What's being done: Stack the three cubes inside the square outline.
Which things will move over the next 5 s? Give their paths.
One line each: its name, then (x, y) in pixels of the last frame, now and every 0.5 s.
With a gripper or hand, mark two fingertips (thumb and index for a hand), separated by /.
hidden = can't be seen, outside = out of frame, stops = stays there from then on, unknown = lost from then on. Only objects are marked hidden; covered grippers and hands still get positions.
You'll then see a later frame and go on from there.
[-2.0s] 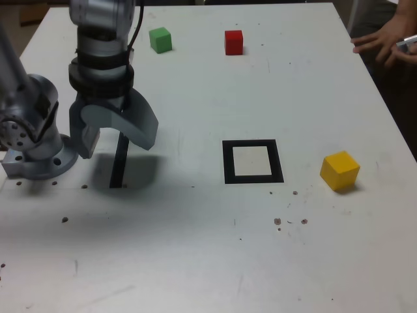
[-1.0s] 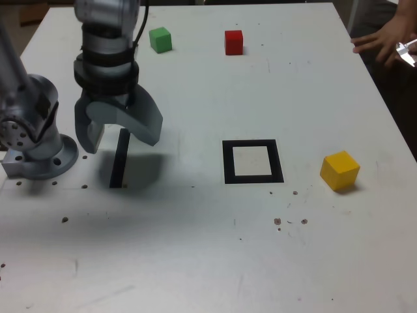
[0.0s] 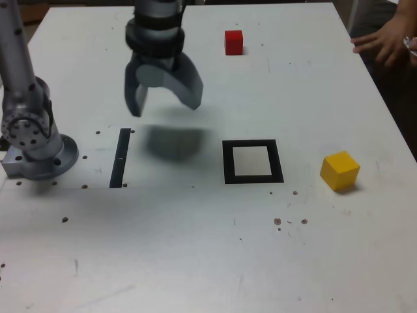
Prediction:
red cube: (234, 42) (234, 42) (234, 42) (234, 42) (234, 42) (234, 42) (233, 42) (233, 41) (230, 51) (226, 69) (223, 89)
human hand on the left: (352, 40)/(354, 51) (352, 40)/(354, 51) (352, 40)/(354, 51) (352, 40)/(354, 51) (352, 40)/(354, 51) (352, 40)/(354, 51) outside outside outside outside (387, 17)/(395, 28)
human hand on the right: (410, 44)/(410, 57) (410, 43)/(411, 57) (410, 42)/(408, 54) (409, 41)/(403, 50) (409, 41)/(400, 50) (408, 45)/(397, 56) (410, 52)/(401, 61) (411, 60)/(404, 66) (411, 56)/(404, 62) (410, 46)/(403, 53) (410, 37)/(401, 45)
gripper: (195, 123)/(142, 111) (221, 90)/(171, 82) (239, 65)/(193, 58) (250, 53)/(207, 47) (258, 49)/(220, 45) (244, 52)/(227, 51) (241, 53)/(228, 51) (242, 54)/(228, 52) (242, 55)/(226, 53) (238, 71)/(221, 70) (231, 102)/(213, 100)

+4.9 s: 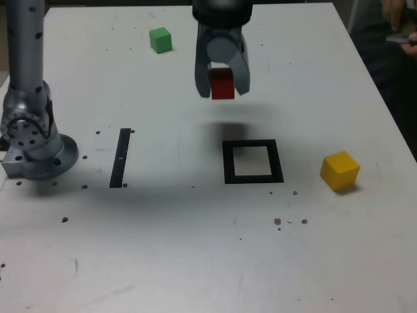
red cube: (222, 83) (226, 109) (234, 133) (243, 147) (247, 150) (250, 152) stops
human hand on the left: (387, 18)/(395, 29) (387, 16)/(395, 27) (388, 16)/(395, 26) (391, 15)/(397, 25) (394, 12)/(399, 21) (397, 10)/(402, 17) outside outside outside outside outside
gripper: (234, 95)/(216, 93) (235, 120)/(215, 119) (246, 146)/(227, 145) (255, 159)/(235, 158) (292, 166)/(237, 162) (282, 153)/(225, 151) (295, 120)/(235, 113) (318, 138)/(261, 117) (341, 153)/(291, 119) (352, 173)/(307, 134) (356, 194)/(316, 154)

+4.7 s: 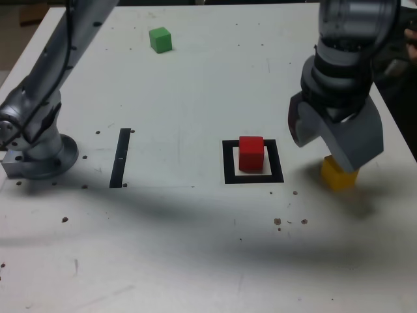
yellow cube: (339, 171) (339, 171) (339, 171) (332, 162) (324, 145) (271, 111) (253, 114) (252, 125) (254, 135) stops
human hand on the right: (405, 32)/(407, 46) outside outside outside (407, 40)/(403, 48) (405, 32)/(404, 47) (404, 39)/(404, 53) (404, 42)/(403, 54) (405, 42)/(401, 53) (406, 43)/(402, 55) (410, 41)/(403, 53)
gripper: (358, 183)/(314, 143) (356, 198)/(318, 160) (338, 189)/(322, 172) (336, 187)/(322, 171) (330, 164)/(313, 150) (284, 123)/(262, 115) (259, 128)/(237, 124) (264, 143)/(242, 140) (298, 149)/(238, 138) (288, 131)/(228, 123) (239, 89)/(182, 83)

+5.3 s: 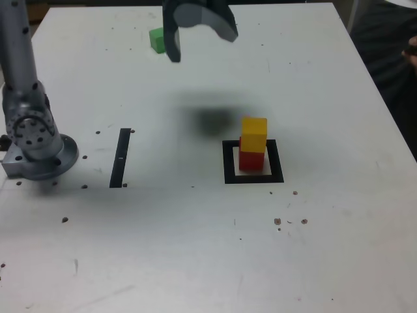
green cube: (160, 40) (160, 40) (160, 40) (160, 40) (160, 40) (161, 40) (163, 40) (171, 36) (188, 31) (202, 47) (216, 69)
human hand on the right: (410, 41)/(403, 53) (410, 38)/(402, 48) (412, 37)/(403, 48) (412, 40)/(402, 50) (412, 40)/(401, 50) (410, 40)/(401, 49) (411, 39)/(405, 46) (412, 38)/(408, 43) (413, 35)/(408, 40) (413, 37)/(406, 44) (410, 48)/(398, 66)
gripper: (234, 58)/(180, 57) (219, 28)/(173, 30) (204, 29)/(164, 28) (186, 37)/(147, 33) (176, 51)/(145, 47) (164, 49)/(153, 48) (166, 49)/(155, 48) (176, 42)/(165, 40) (192, 37)/(178, 35) (209, 60)/(193, 57) (223, 80)/(206, 75)

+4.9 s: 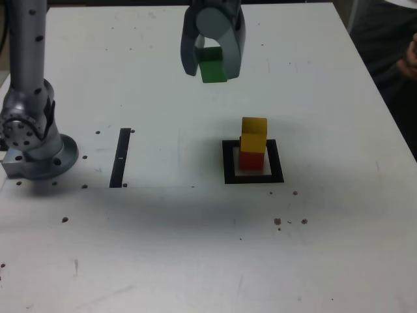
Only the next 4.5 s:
green cube: (212, 65) (231, 87) (245, 101) (250, 107) (254, 114) (256, 117) stops
human hand on the right: (411, 45)/(398, 63) (406, 60)/(398, 77) (404, 63)/(398, 74) (408, 52)/(400, 60) (405, 47)/(402, 55) (400, 51)/(404, 59) (400, 55)/(402, 63) (404, 50)/(403, 60) (408, 40)/(408, 52) (411, 32)/(412, 46)
gripper: (219, 77)/(202, 72) (239, 102)/(222, 96) (252, 116)/(235, 110) (263, 124)/(238, 115) (296, 131)/(236, 111) (289, 122)/(228, 103) (233, 94)/(171, 79) (174, 118)/(114, 104) (155, 147)/(98, 135) (151, 153)/(95, 142)

